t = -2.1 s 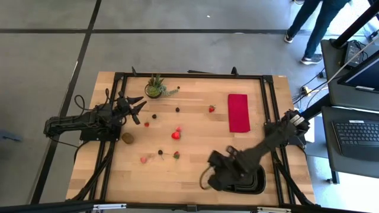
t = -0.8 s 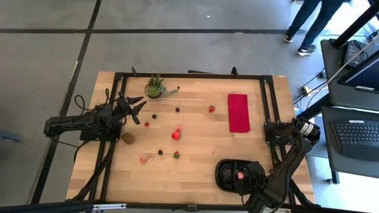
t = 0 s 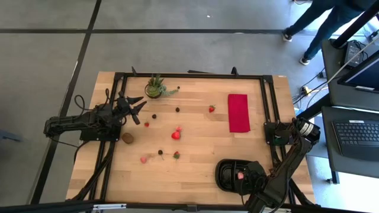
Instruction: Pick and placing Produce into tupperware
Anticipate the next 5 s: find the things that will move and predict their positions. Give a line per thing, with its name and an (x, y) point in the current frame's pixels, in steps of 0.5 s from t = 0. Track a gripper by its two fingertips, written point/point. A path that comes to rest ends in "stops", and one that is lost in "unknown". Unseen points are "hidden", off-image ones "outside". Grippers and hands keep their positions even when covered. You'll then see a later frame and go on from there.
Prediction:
robot's right gripper: (252, 177)/(255, 176) (246, 173)/(250, 171) (229, 153)/(232, 150) (208, 122)/(210, 119) (206, 112)/(208, 109) (212, 103)/(214, 100) (214, 101)/(216, 100) (213, 101)/(215, 99) (212, 102)/(214, 100) (211, 103)/(215, 99) (209, 106)/(216, 99)

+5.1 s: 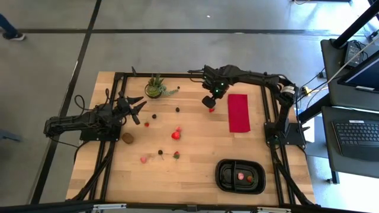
robot's left gripper: (144, 98)/(147, 101) (148, 104)/(149, 108) stops
robot's right gripper: (208, 106)/(215, 99) (204, 107)/(210, 98) (201, 105)/(206, 96) (201, 105)/(206, 96) (207, 110)/(211, 101) (210, 113)/(210, 102) (210, 113)/(210, 102) (211, 114)/(211, 103) (211, 114)/(211, 105) (212, 114)/(212, 107) (213, 113)/(213, 109)

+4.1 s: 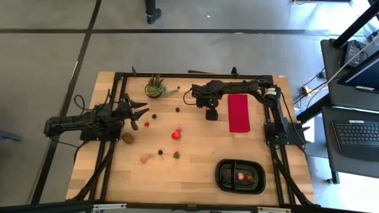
red strawberry with green leaves: hidden hidden hidden hidden (228, 145) (239, 167) hidden hidden hidden hidden (242, 186)
robot's right gripper: (211, 114)/(212, 105) (212, 114)/(212, 107) (213, 113)/(213, 109) (216, 121)/(218, 117) (228, 151)/(231, 146) (236, 171)/(240, 166) (242, 179)/(247, 175) (243, 180)/(248, 175) (242, 175)/(247, 169) (223, 163)/(227, 156) (217, 144)/(219, 137)

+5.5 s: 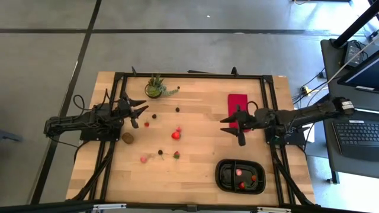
robot's left gripper: (147, 101)/(148, 106) (147, 101)/(148, 106) (147, 102)/(148, 106) (147, 102)/(148, 106) (147, 103)/(149, 107) (147, 103)/(149, 107) (147, 101)/(150, 111) (147, 101)/(150, 112) (147, 101)/(150, 112) (152, 102)/(155, 112) (164, 100)/(168, 111)
robot's right gripper: (221, 129)/(220, 122) (225, 135)/(224, 128) (229, 128)/(228, 121) (235, 119)/(234, 112) (238, 114)/(239, 107) (239, 116)/(240, 109) stops

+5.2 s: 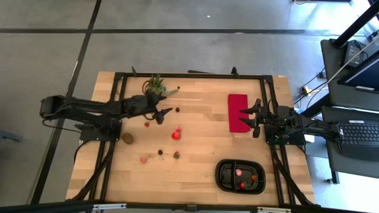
robot's left gripper: (168, 98)/(173, 108) (177, 98)/(181, 108) (178, 101)/(180, 111) (178, 104)/(180, 113) (177, 104)/(180, 113) (177, 104)/(180, 113) (177, 104)/(180, 113) (178, 105)/(180, 112) stops

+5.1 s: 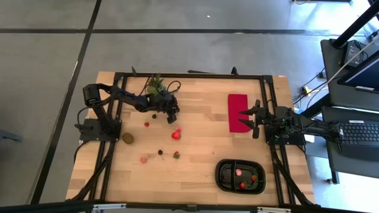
blackberry: (178, 109) (191, 115) (216, 151) hidden hidden hidden hidden hidden hidden hidden hidden
robot's left gripper: (179, 107)/(180, 110) (194, 115)/(194, 118) (209, 141)/(208, 144) (218, 149)/(218, 150) (218, 144)/(218, 147) (208, 138)/(207, 141) (199, 119)/(198, 123) (195, 109)/(194, 115) (194, 105)/(195, 111) (193, 104)/(193, 118) (178, 130)/(175, 143)

